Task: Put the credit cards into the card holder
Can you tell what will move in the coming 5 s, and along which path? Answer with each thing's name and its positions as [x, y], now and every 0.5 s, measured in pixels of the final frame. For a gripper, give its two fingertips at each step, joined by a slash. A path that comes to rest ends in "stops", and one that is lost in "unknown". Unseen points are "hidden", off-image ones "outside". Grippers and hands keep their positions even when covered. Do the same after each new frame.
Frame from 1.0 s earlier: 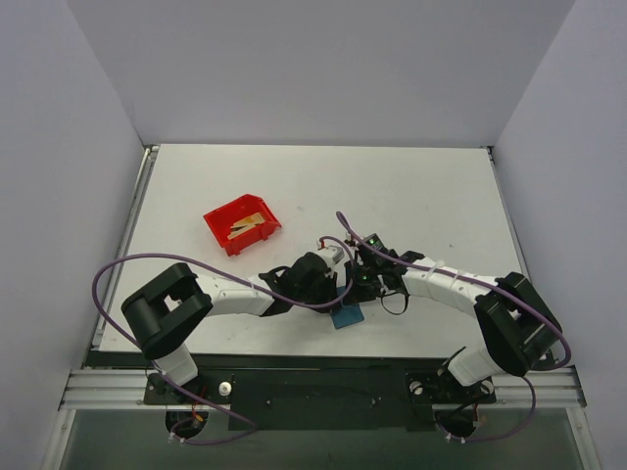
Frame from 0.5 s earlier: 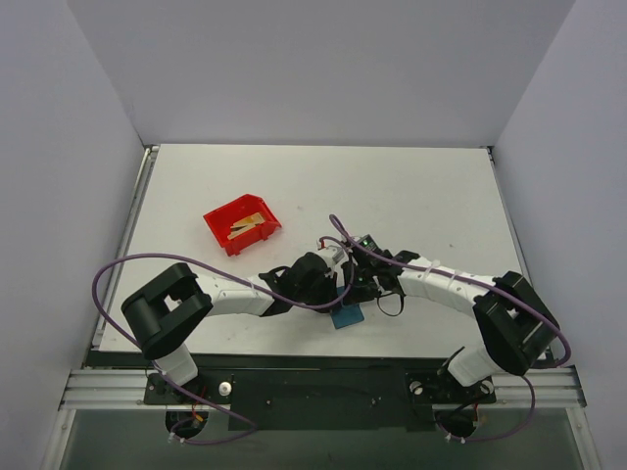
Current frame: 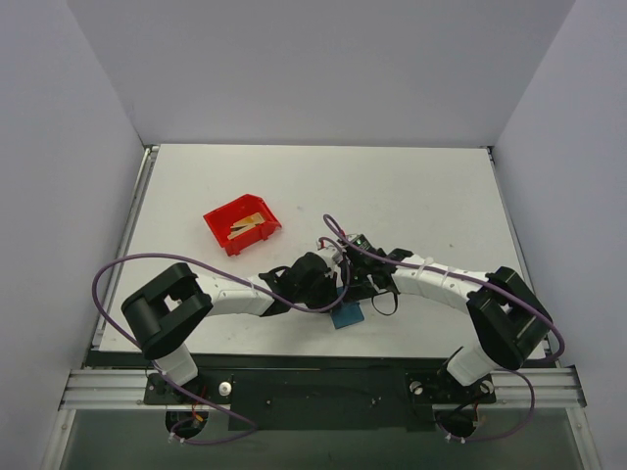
robot's left gripper: [339, 306]/[339, 306] [339, 306]/[339, 306] [340, 306]/[340, 306] [340, 306]/[340, 306] [340, 306]/[340, 306] [340, 306]/[340, 306] [339, 306]/[339, 306] [339, 305]/[339, 305] [340, 287]/[340, 287] [260, 251]/[289, 251] [224, 276]/[254, 270]
robot's right gripper: [344, 300]/[347, 299] [344, 300]/[347, 299] [346, 301]/[349, 301] [345, 303]/[349, 302] [346, 304]/[349, 303] [345, 304]/[349, 303] [345, 304]/[348, 303] [346, 293]/[350, 293] [361, 285]/[367, 285] [367, 274]/[400, 277] [386, 264]/[421, 273]

